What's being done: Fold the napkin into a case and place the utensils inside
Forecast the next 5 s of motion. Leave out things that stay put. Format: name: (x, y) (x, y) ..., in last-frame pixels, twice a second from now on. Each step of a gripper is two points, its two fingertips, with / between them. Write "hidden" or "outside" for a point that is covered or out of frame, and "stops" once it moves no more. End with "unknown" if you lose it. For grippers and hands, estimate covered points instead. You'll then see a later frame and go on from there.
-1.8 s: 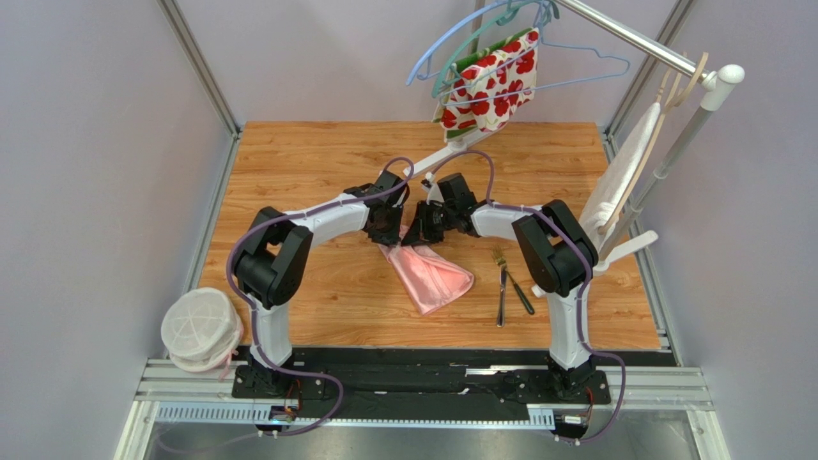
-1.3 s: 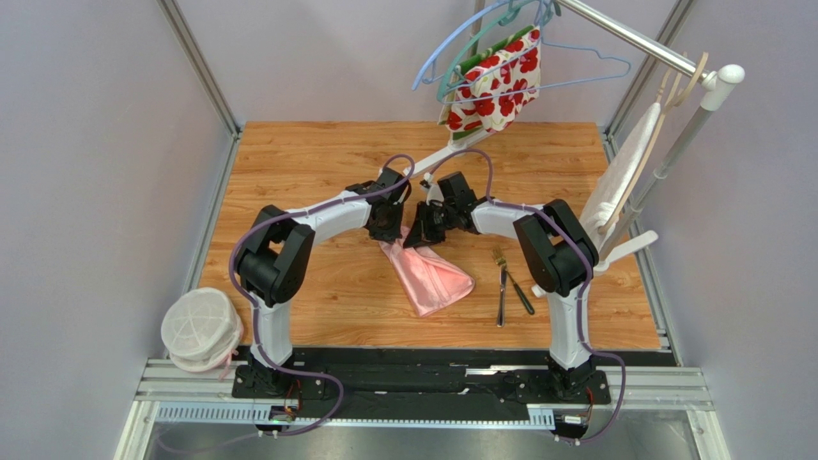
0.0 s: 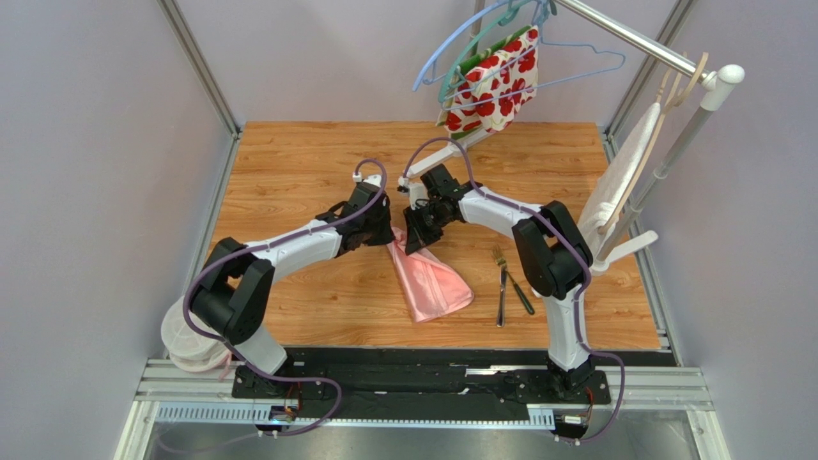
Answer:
robot's left gripper: (393, 235)/(393, 235) (399, 238)/(399, 238) (388, 246)/(396, 247) (394, 247)/(402, 249) (399, 243)/(407, 244) (413, 240)/(413, 240) (412, 239)/(412, 239) (416, 238)/(416, 238) (419, 230)/(419, 230) stops
robot's right gripper: (408, 252)/(408, 252) (405, 253)/(405, 253) (412, 256)/(412, 256) (417, 247)/(417, 247) (426, 233)/(426, 233) (426, 233)/(426, 233) (426, 235)/(426, 235) (428, 233)/(428, 233) stops

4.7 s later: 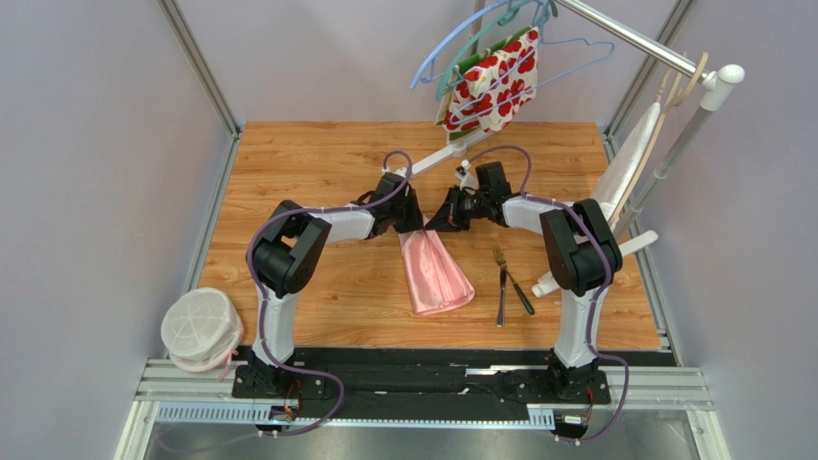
pink napkin: (433, 270) (432, 270) (432, 270) (432, 268) (431, 268) (431, 269) (431, 270) (431, 271) (427, 274) (419, 277) (414, 276)
robot's left gripper: (427, 225)/(427, 225) (423, 227)/(423, 227) (417, 229)/(417, 229) (424, 226)/(424, 226) (419, 223)/(421, 223) (401, 227)/(407, 228) (403, 234)/(409, 235) stops
robot's right gripper: (426, 228)/(426, 228) (427, 227)/(427, 227) (427, 227)/(427, 227) (427, 227)/(427, 227) (427, 228)/(427, 228) (426, 228)/(426, 228) (424, 229)/(424, 229) (422, 229)/(422, 229) (418, 234)/(418, 234) (409, 247)/(409, 247) (408, 246)/(408, 246)

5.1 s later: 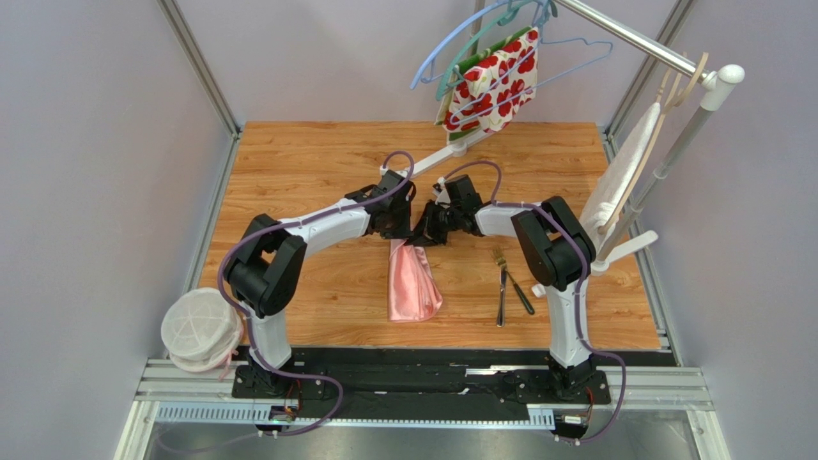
pink napkin: (413, 276) (405, 272) (401, 270) (398, 265) (395, 259) (395, 258) stops
robot's left gripper: (409, 236)/(409, 236) (408, 236)/(408, 236) (407, 236)/(407, 236) (402, 241)/(408, 241) (403, 231)/(414, 232) (382, 230)/(413, 238) (384, 235)/(407, 241) (390, 239)/(394, 239) stops
robot's right gripper: (406, 242)/(406, 242) (404, 235)/(404, 235) (403, 232)/(403, 232) (405, 226)/(405, 226) (402, 224)/(403, 224) (402, 223)/(402, 223) (401, 222)/(401, 222) (396, 221)/(400, 225) (400, 221)/(410, 228) (401, 228)/(402, 228) (398, 224)/(399, 224)

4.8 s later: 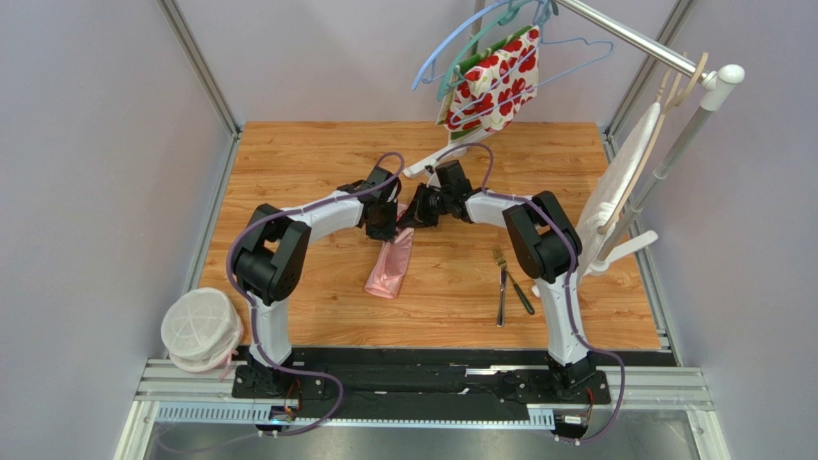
robot's left gripper: (393, 241)/(393, 241) (381, 239)/(399, 239) (374, 228)/(385, 228) (386, 232)/(390, 231) (385, 242)/(402, 239) (391, 246)/(396, 245) (394, 246)/(394, 245) (394, 246)/(394, 246) (394, 247)/(394, 247) (382, 252)/(402, 247) (391, 277)/(413, 270)
robot's right gripper: (399, 223)/(399, 223) (396, 223)/(397, 223) (394, 224)/(394, 224) (388, 224)/(388, 224) (387, 224)/(387, 224) (389, 225)/(389, 226) (405, 241)/(407, 242) (397, 269)/(397, 269) (401, 269)/(401, 269) (409, 268)/(410, 268) (410, 277)/(410, 277)

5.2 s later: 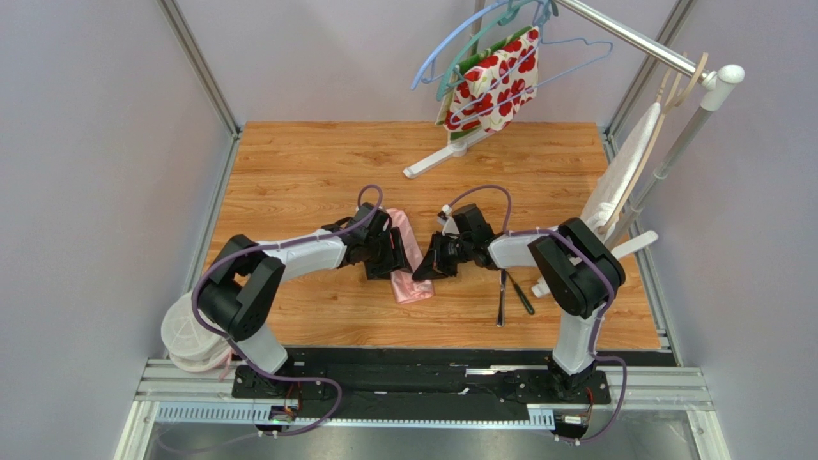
pink napkin: (408, 257) (411, 254) (417, 252) (426, 254) (426, 254) (426, 254) (426, 254) (426, 254) (426, 252) (428, 241) (431, 239)
robot's left gripper: (392, 276)/(411, 270) (396, 273)/(416, 266) (404, 270)/(423, 262) (409, 269)/(425, 263) (391, 274)/(408, 271) (407, 282)/(422, 280) (407, 271)/(425, 270) (414, 277)/(434, 275) (429, 277)/(432, 277) (432, 261)/(432, 261) (440, 254)/(440, 254)
robot's right gripper: (413, 276)/(413, 276) (421, 273)/(421, 273) (418, 281)/(418, 281) (419, 283)/(419, 283) (438, 264)/(438, 264) (450, 274)/(450, 274) (452, 279)/(452, 279) (454, 284)/(454, 284) (454, 289)/(454, 289) (438, 301)/(438, 301) (437, 283)/(437, 283)

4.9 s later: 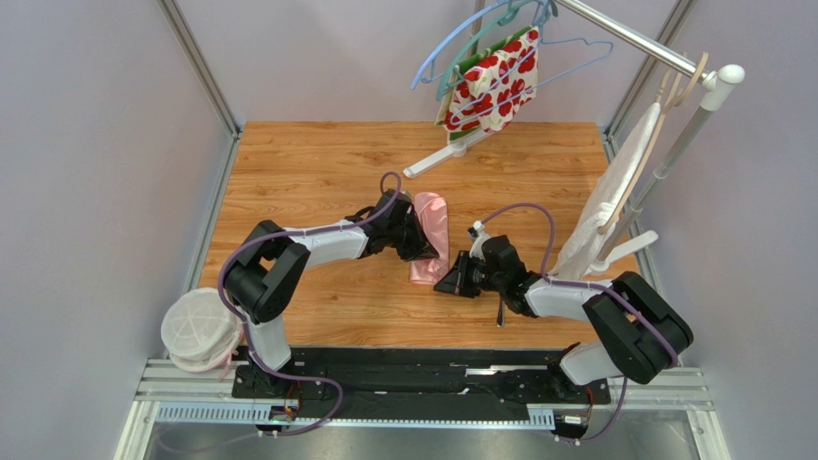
robot's left gripper: (438, 255)/(438, 255) (456, 242)/(456, 242) (458, 242)/(458, 242) (458, 242)/(458, 242) (450, 251)/(450, 251) (442, 265)/(442, 265) (444, 267)/(444, 267) (445, 268)/(445, 268) (438, 268)/(441, 267) (429, 227)/(429, 227) (426, 236)/(426, 236)
robot's right gripper: (434, 287)/(434, 287) (447, 275)/(447, 275) (449, 274)/(449, 274) (449, 273)/(449, 273) (458, 271)/(458, 271) (459, 271)/(459, 271) (462, 278)/(462, 279) (445, 270)/(445, 270) (445, 279)/(445, 279) (448, 277)/(448, 277) (448, 272)/(448, 272)

